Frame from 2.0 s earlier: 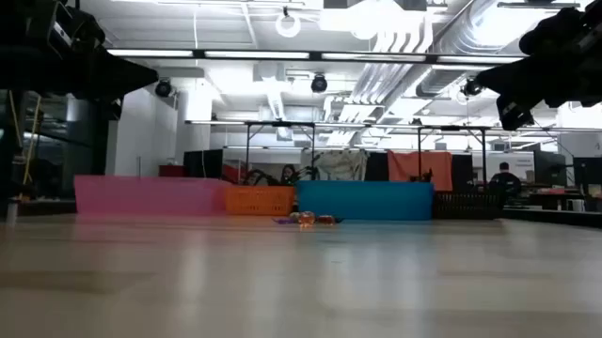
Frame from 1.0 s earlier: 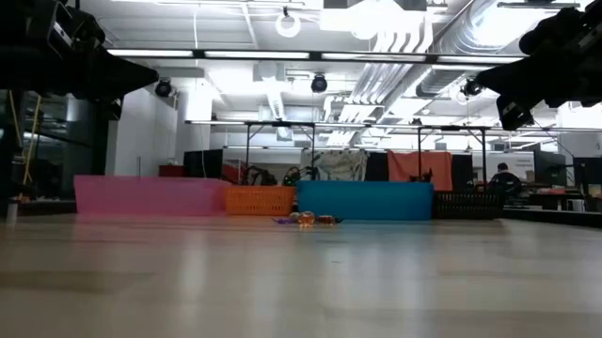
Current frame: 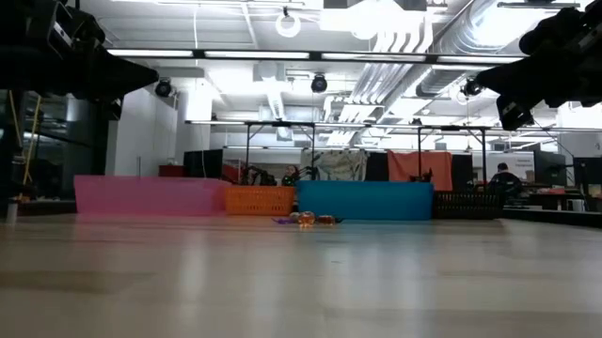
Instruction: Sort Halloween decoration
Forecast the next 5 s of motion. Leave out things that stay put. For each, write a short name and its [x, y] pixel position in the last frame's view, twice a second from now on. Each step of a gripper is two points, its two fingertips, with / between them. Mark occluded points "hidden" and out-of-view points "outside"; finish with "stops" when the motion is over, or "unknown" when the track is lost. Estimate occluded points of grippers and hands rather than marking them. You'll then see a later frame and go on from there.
robot's right gripper: [478, 83]/[478, 83] [478, 83]/[478, 83] [478, 83]/[478, 83] [475, 20]/[475, 20] outside outside outside outside outside outside outside

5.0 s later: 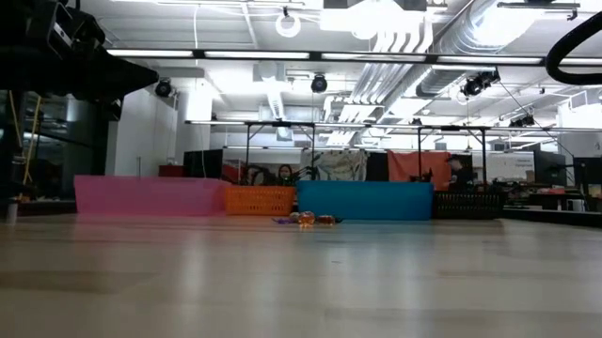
small translucent orange pumpkin: hidden hidden [452, 23] hidden hidden hidden [375, 45] hidden hidden hidden hidden
robot's right gripper: outside outside [435, 20]/[441, 34] outside outside outside/[356, 3] [400, 94]/[405, 96] [438, 176]/[446, 177] [444, 207]/[452, 207] [433, 207]/[450, 208] [418, 144]/[435, 149]

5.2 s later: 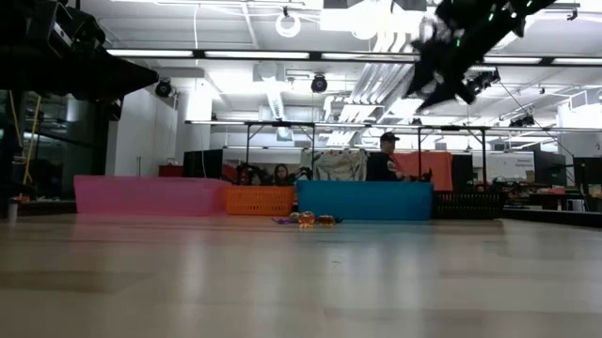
small translucent orange pumpkin: [325, 220] [325, 220] [325, 220] [325, 220] [325, 220] [324, 220] hidden hidden hidden [366, 28] [376, 42]
robot's right gripper: [400, 97]/[412, 107] [341, 48]/[346, 65] [330, 158]/[329, 165] [322, 209]/[320, 208] [327, 222]/[326, 218] [326, 227]/[325, 224] [323, 223]/[322, 222] [327, 167]/[325, 168] [405, 141]/[405, 145] [357, 13]/[357, 23] [357, 13]/[358, 22]

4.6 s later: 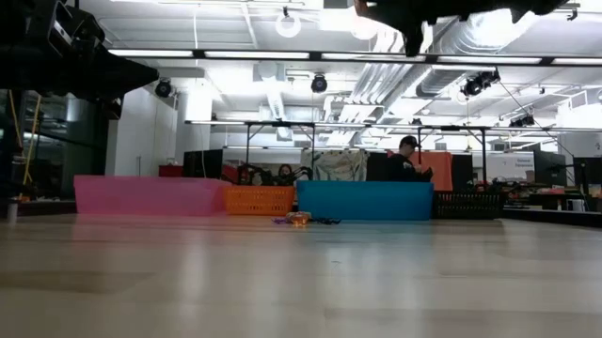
small translucent orange pumpkin: [361, 8] [380, 51] [433, 131] hidden hidden hidden hidden hidden hidden hidden hidden
robot's left gripper: [159, 79]/[159, 79] [159, 79]/[159, 79] [159, 79]/[159, 79] [159, 79]/[159, 79] [159, 79]/[159, 79] [159, 79]/[159, 79] [159, 79]/[159, 79] [159, 61]/[159, 61] [160, 53]/[160, 53] [162, 48]/[160, 36] outside
robot's right gripper: [356, 1]/[356, 11] [365, 39]/[369, 47] [434, 142]/[443, 144] [448, 193]/[458, 192] [448, 207]/[458, 206] [446, 208]/[462, 207] [416, 118]/[428, 124] [421, 82]/[421, 83] [406, 46]/[406, 47] [404, 52]/[405, 53] [408, 61]/[408, 62]

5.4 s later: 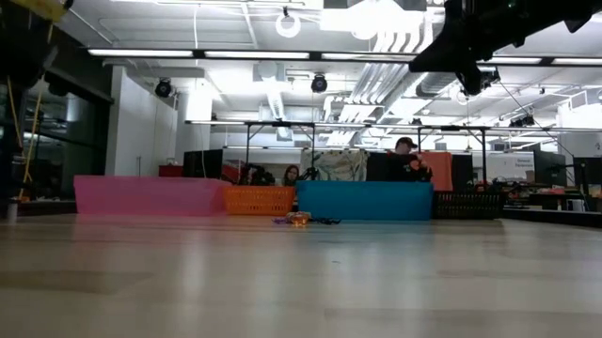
small translucent orange pumpkin: hidden hidden hidden hidden [92, 148] [195, 90] [277, 30] [288, 10] [289, 5] hidden hidden
robot's left gripper: outside outside outside outside [7, 190]/[17, 188] [223, 88]/[226, 82] [282, 43]/[283, 37] [289, 9]/[290, 2] stops
robot's right gripper: [409, 70]/[409, 71] [407, 88]/[407, 89] [408, 92]/[409, 92] [409, 92]/[409, 93] [408, 91]/[408, 92] [371, 23]/[372, 28] outside/[320, 12] outside/[293, 6] outside/[285, 12] [282, 5]/[284, 11] [282, 6]/[284, 11]

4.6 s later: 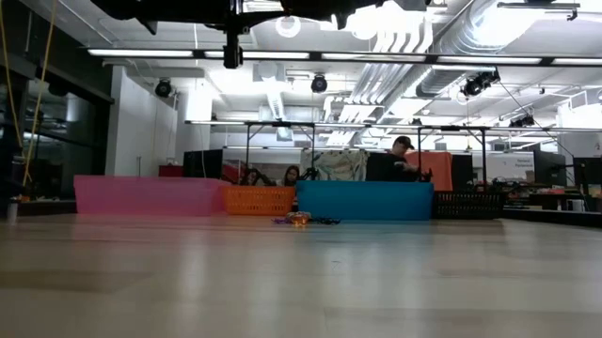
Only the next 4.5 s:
small translucent orange pumpkin: hidden hidden hidden hidden [458, 99] [459, 137] [459, 186] hidden hidden hidden
robot's left gripper: [290, 11]/[290, 4] [289, 13]/[290, 5] [281, 21]/[281, 1] [221, 77]/[228, 62] [253, 17]/[255, 2] [265, 1]/outside outside outside outside outside
robot's right gripper: [282, 5]/[284, 11] [282, 6]/[284, 11] [287, 11]/[289, 15] [395, 70]/[396, 72] [453, 99]/[457, 102] [449, 145]/[457, 147] [455, 193]/[468, 194] [433, 167]/[444, 170] [395, 80]/[399, 89] outside/[374, 1]

